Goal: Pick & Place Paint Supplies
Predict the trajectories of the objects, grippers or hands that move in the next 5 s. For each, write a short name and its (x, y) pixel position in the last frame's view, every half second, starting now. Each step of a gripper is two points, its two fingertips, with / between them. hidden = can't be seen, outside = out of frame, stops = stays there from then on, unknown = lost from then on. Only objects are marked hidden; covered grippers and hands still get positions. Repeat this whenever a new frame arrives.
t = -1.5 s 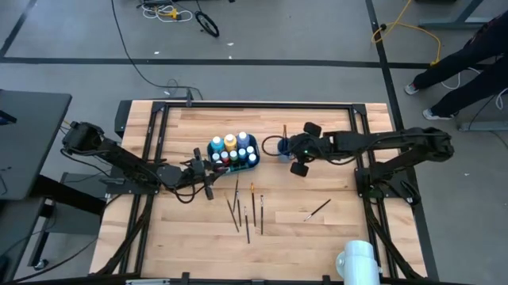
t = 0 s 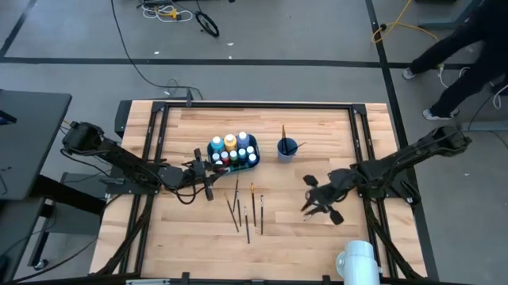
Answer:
thin black paintbrush: (317, 210) (317, 210) (317, 210) (317, 210) (317, 211) (313, 209) (310, 207) (309, 200) (299, 162) (287, 143) (285, 142)
robot's right gripper: (304, 215)/(301, 211) (314, 217)/(311, 213) (311, 216)/(308, 213) (311, 221)/(308, 218) (305, 223)/(302, 220) (299, 218)/(298, 217) (294, 208)/(294, 208) (297, 216)/(297, 216) (294, 156)/(294, 155) (280, 133)/(280, 132) (275, 132)/(275, 131)

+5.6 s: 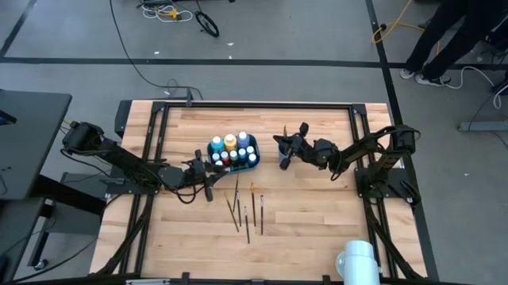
long dark paintbrush: (232, 213) (232, 213) (232, 213) (232, 213) (232, 213) (232, 217) (229, 230) (225, 235) (226, 226) (238, 222) (249, 214)
short fine-tipped paintbrush: (239, 209) (239, 209) (239, 209) (239, 209) (239, 209) (239, 209) (239, 209) (239, 209) (239, 209) (248, 192) (251, 191)
black paintbrush with silver ferrule: (247, 225) (247, 225) (247, 225) (247, 225) (247, 225) (247, 225) (247, 225) (247, 225) (247, 225) (263, 218) (265, 216)
robot's left gripper: (227, 167)/(228, 172) (227, 167)/(228, 172) (229, 187)/(229, 192) (223, 192)/(222, 200) (226, 190)/(225, 198) (226, 194)/(226, 202) (223, 211)/(222, 216) (221, 216)/(219, 223) (217, 217)/(216, 220) (218, 219)/(218, 219) (238, 203)/(238, 203)
robot's right gripper: (273, 137)/(274, 136) (271, 140)/(274, 134) (274, 176)/(273, 167) (260, 199)/(257, 191) (259, 198)/(256, 190) (259, 198)/(256, 190) (259, 198)/(256, 191) (259, 198)/(256, 191) (259, 198)/(256, 191) (259, 198)/(256, 191) (253, 184)/(252, 177)

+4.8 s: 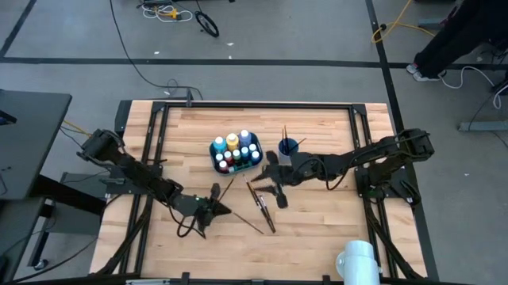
long dark paintbrush: (245, 221) (255, 205) (259, 194) (246, 207) (254, 211) (258, 217) (256, 227) (254, 233) (261, 212) (293, 187) (306, 164)
dark-bristled paintbrush with silver ferrule: (268, 214) (268, 214) (268, 214) (268, 214) (268, 214) (268, 214) (273, 209) (279, 202) stops
robot's left gripper: (230, 212)/(230, 212) (243, 193)/(243, 193) (250, 181)/(250, 181) (253, 183)/(253, 184) (247, 196)/(247, 200) (248, 199)/(248, 203) (249, 200)/(249, 204) (249, 200)/(249, 205) (249, 202)/(248, 206) (242, 182)/(243, 187) (242, 183)/(242, 188)
robot's right gripper: (253, 190)/(251, 182) (256, 189)/(255, 183) (257, 189)/(255, 183) (255, 185)/(254, 179) (264, 198)/(262, 191) (269, 209)/(268, 203) (273, 229)/(271, 222) (272, 227)/(271, 224) (273, 212)/(273, 212) (297, 166)/(297, 166) (316, 145)/(316, 145)

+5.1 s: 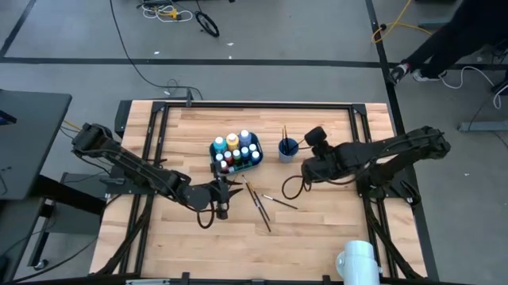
long dark paintbrush: (307, 160) (299, 151) (294, 144) (294, 141) stops
dark-bristled paintbrush with silver ferrule: (279, 202) (279, 202) (279, 202) (279, 202) (279, 202) (279, 202) (279, 202) (280, 202) (281, 200) (280, 188) (285, 162)
robot's right gripper: (315, 146)/(315, 146) (309, 140)/(308, 139) (296, 141)/(295, 138) (278, 171)/(279, 166) (281, 188)/(282, 183) (273, 200)/(274, 196) (267, 197)/(268, 193) (264, 199)/(266, 195) (264, 197)/(266, 194) (265, 190)/(265, 190) (273, 152)/(273, 152)

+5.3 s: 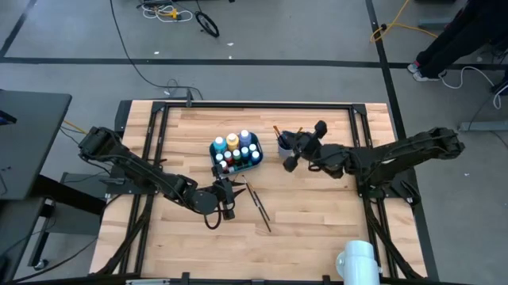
teal basket of paint bottles: (237, 153) (237, 153) (237, 153) (237, 153) (237, 153) (237, 149) (237, 141) stops
robot's left gripper: (244, 184)/(245, 188) (244, 184)/(245, 188) (244, 184)/(245, 188) (240, 188)/(241, 193) (235, 192)/(236, 196) (229, 176)/(231, 180) (225, 157)/(227, 160) (228, 159)/(231, 162) (215, 160)/(218, 164) (225, 173)/(226, 176) (231, 170)/(235, 176)
robot's right gripper: (285, 132)/(285, 132) (284, 132)/(284, 132) (283, 136)/(284, 135) (278, 134)/(281, 130) (273, 144)/(276, 139) (273, 144)/(276, 139) (273, 144)/(276, 138) (273, 144)/(276, 138) (270, 149)/(273, 143) stops

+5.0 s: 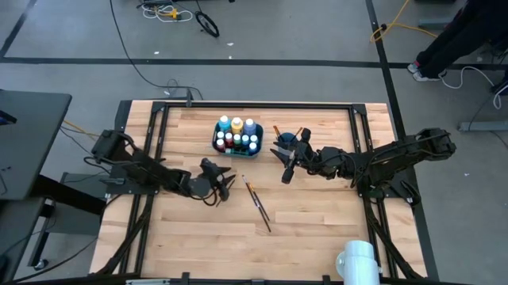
slender gold-tipped paintbrush: (227, 190) (227, 190) (227, 190) (229, 189) (236, 185) (241, 181) (242, 178) (242, 177) (252, 174) (273, 163) (295, 153)
robot's left gripper: (231, 170)/(235, 176) (235, 177)/(240, 183) (232, 177)/(236, 180) (235, 180)/(236, 181) (239, 176)/(239, 177) (242, 179)/(242, 179) (242, 178)/(242, 178) (247, 174)/(247, 174) (243, 167)/(244, 168) stops
robot's right gripper: (271, 149)/(273, 143) (270, 149)/(273, 143) (269, 151)/(272, 145) (269, 151)/(272, 145) (266, 168)/(267, 160) (252, 177)/(252, 170) (241, 183)/(240, 176) (240, 178)/(240, 177) (242, 178)/(242, 178) (275, 150)/(275, 150) (294, 145)/(294, 145)

